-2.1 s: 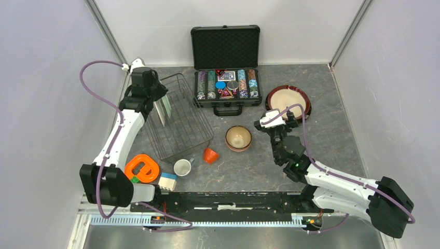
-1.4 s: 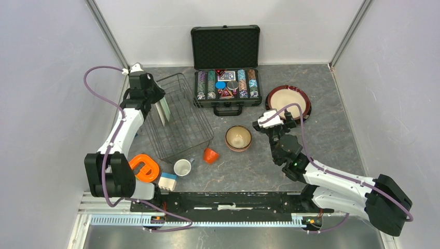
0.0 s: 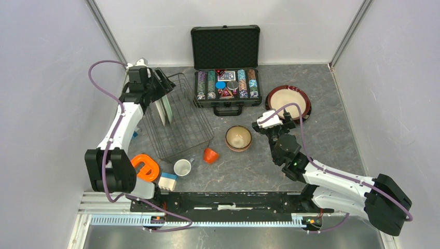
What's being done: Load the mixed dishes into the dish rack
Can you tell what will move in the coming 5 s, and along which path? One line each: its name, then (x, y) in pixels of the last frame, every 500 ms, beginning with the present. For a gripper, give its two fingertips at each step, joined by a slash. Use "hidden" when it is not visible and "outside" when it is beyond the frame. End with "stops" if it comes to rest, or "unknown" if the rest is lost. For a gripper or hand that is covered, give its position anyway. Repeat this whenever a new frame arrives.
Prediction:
robot's left gripper: (164, 92)/(175, 85) (161, 92)/(174, 84) (159, 80)/(174, 71) (170, 72)/(182, 65) (177, 72)/(185, 65) (164, 73)/(183, 71) (156, 79)/(176, 76) (163, 77)/(182, 76) (192, 80)/(207, 82) (221, 87)/(236, 91) (240, 98)/(256, 101)
robot's right gripper: (263, 115)/(283, 108) (263, 115)/(283, 108) (265, 114)/(285, 108) (294, 107)/(314, 109) (299, 111)/(309, 118) (297, 113)/(304, 120) (296, 115)/(302, 121) (298, 112)/(302, 118) (297, 111)/(301, 117) (300, 117)/(300, 117) (303, 119)/(303, 119)

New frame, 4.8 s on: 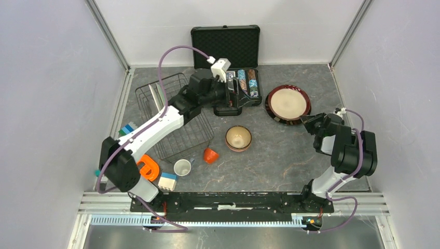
red-rimmed cream plate: (289, 103) (292, 110) (290, 113) (289, 117) (287, 120) stops
plate with dark striped rim: (288, 105) (288, 108) (289, 111) (288, 115) (287, 119) (285, 121) stops
robot's left gripper: (234, 95)/(249, 98) (253, 101)/(268, 105) (262, 107)/(277, 111) (264, 116)/(277, 119) (259, 118)/(273, 122) (262, 113)/(275, 116) (263, 115)/(274, 118) (265, 120)/(271, 121) stops
robot's right gripper: (301, 117)/(301, 117) (305, 124)/(305, 124) (304, 127)/(304, 127) (303, 131)/(303, 131) (301, 133)/(301, 133) (300, 135)/(300, 135) (301, 136)/(301, 136) (301, 137)/(301, 137) (300, 135)/(301, 136) (300, 133)/(301, 135) (300, 130)/(302, 133)

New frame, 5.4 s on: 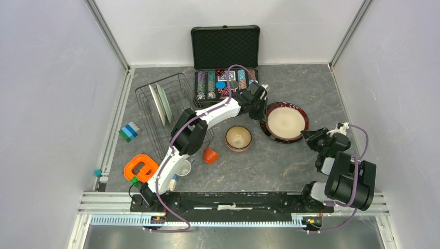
red-rimmed cream plate: (286, 122) (290, 122) (292, 119) (292, 115) (291, 117) (288, 119) (285, 120) (282, 121) stops
robot's left gripper: (268, 122)/(268, 122) (268, 126)/(276, 128) (273, 109)/(286, 113) (283, 101)/(297, 99) (289, 103)/(301, 97) (288, 107)/(300, 100) (282, 113)/(294, 106) (279, 113)/(285, 110) (276, 108)/(278, 107) stops
robot's right gripper: (301, 131)/(302, 132) (308, 128)/(308, 128) (313, 123)/(313, 123) (314, 109)/(314, 109) (309, 113)/(309, 113) (301, 112)/(301, 112) (288, 115)/(288, 115) (274, 122)/(274, 122) (272, 120)/(272, 120) (280, 120)/(294, 116) (291, 114)/(307, 115)

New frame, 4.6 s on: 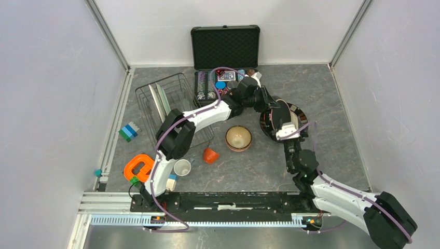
red-rimmed cream plate: (279, 120) (280, 119) (276, 116) (270, 111) (263, 107) (241, 95) (207, 86) (187, 90) (178, 91) (176, 96) (177, 100)
robot's left gripper: (277, 108)/(280, 107) (279, 108)/(281, 107) (279, 107)/(281, 106) (276, 103)/(278, 103) (267, 98)/(270, 98) (246, 85)/(249, 85) (204, 77)/(207, 76) (188, 80)/(191, 79) (177, 78)/(180, 77) (174, 85)/(177, 84) (175, 90)/(177, 88)
robot's right gripper: (281, 119)/(297, 116) (291, 115)/(307, 116) (297, 117)/(312, 121) (296, 117)/(314, 124) (286, 120)/(302, 125) (283, 121)/(298, 125) (280, 124)/(295, 129) stops

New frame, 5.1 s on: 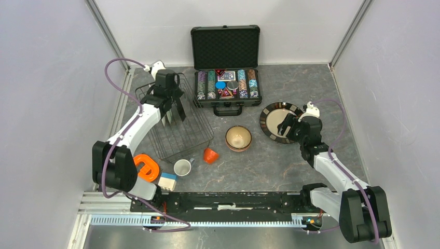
robot's left gripper: (175, 90)/(177, 89) (173, 90)/(176, 89) (171, 89)/(176, 86) (172, 88)/(178, 84) (169, 88)/(182, 81) (165, 82)/(181, 74) (177, 71)/(191, 64) (202, 72)/(216, 69) (233, 78)/(246, 80) (256, 91)/(268, 94) (263, 100)/(276, 104)
robot's right gripper: (279, 126)/(294, 130) (279, 126)/(294, 131) (279, 126)/(294, 131) (279, 126)/(294, 130) (279, 125)/(294, 130) (287, 125)/(303, 131) (298, 125)/(312, 133) (291, 130)/(302, 141) (290, 129)/(297, 137) (295, 136)/(297, 139) (297, 132)/(301, 137)

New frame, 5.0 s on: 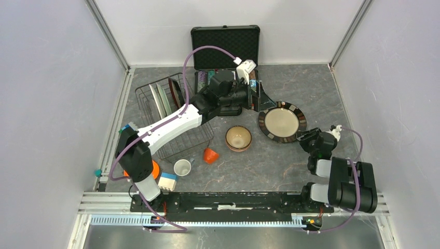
robot's left gripper: (263, 100)/(276, 104) (263, 100)/(276, 105) (263, 103)/(276, 107) (263, 103)/(277, 107) (278, 122)/(293, 130) (264, 140)/(279, 150) (261, 113)/(278, 120) (258, 120)/(273, 125) (260, 125)/(271, 128) (261, 127)/(269, 130) (261, 129)/(269, 132)

